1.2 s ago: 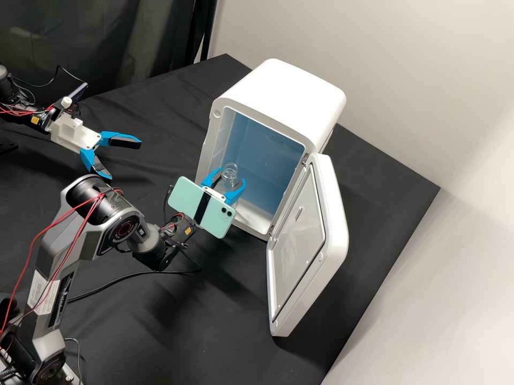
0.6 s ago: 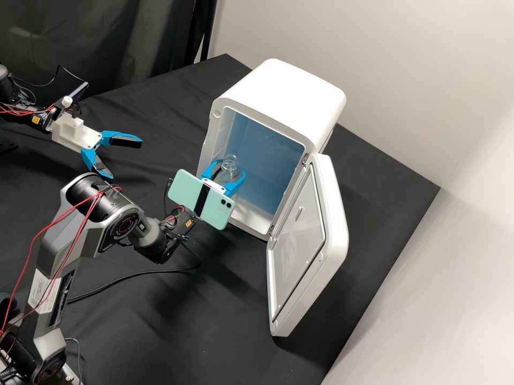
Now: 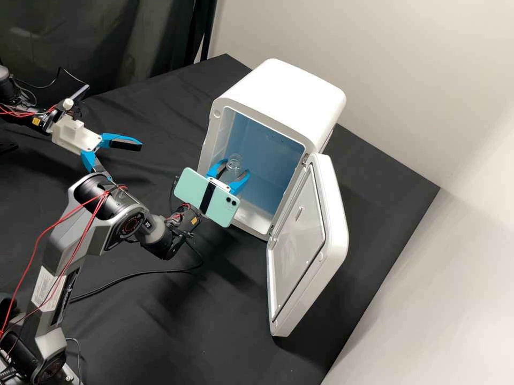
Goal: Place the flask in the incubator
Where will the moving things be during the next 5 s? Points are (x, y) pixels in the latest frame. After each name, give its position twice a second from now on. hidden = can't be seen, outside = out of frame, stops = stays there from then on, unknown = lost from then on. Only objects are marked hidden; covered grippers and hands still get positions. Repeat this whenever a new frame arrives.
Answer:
clear glass flask: (229, 177) (235, 178) (238, 178) (240, 178) (248, 178) (254, 178) stops
robot's right gripper: (241, 186) (248, 185) (248, 187) (252, 185) (262, 185) (267, 184) (268, 186) (267, 187) (268, 190) (271, 194) (270, 198)

